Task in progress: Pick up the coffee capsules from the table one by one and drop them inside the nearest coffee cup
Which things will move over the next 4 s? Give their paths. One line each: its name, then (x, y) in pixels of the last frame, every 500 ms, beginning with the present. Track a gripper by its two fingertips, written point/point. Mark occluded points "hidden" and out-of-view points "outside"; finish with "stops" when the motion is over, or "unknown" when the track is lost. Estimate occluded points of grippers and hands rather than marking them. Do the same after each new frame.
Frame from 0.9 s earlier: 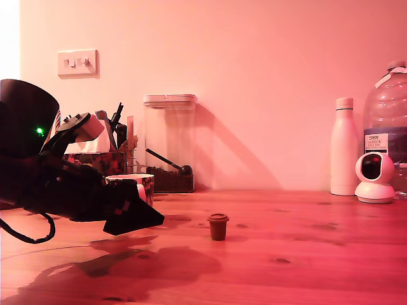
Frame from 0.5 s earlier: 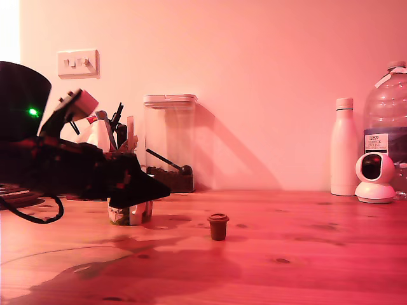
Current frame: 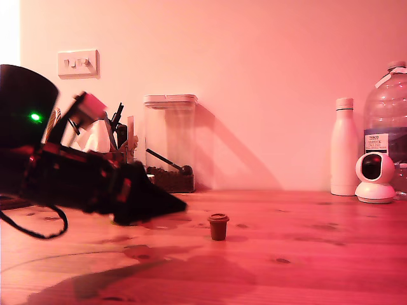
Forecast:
brown coffee capsule: (218, 227) (218, 227) (218, 227) (218, 227) (219, 226) (222, 220) (225, 215) (227, 172) (201, 149)
gripper: (164, 204)/(183, 205) (163, 219)/(184, 221) (187, 214)/(209, 216) (203, 226)/(230, 228) (207, 231)/(236, 233) (215, 229)/(230, 230) (226, 219)/(235, 219) (231, 192)/(240, 192) (206, 148)/(215, 147)

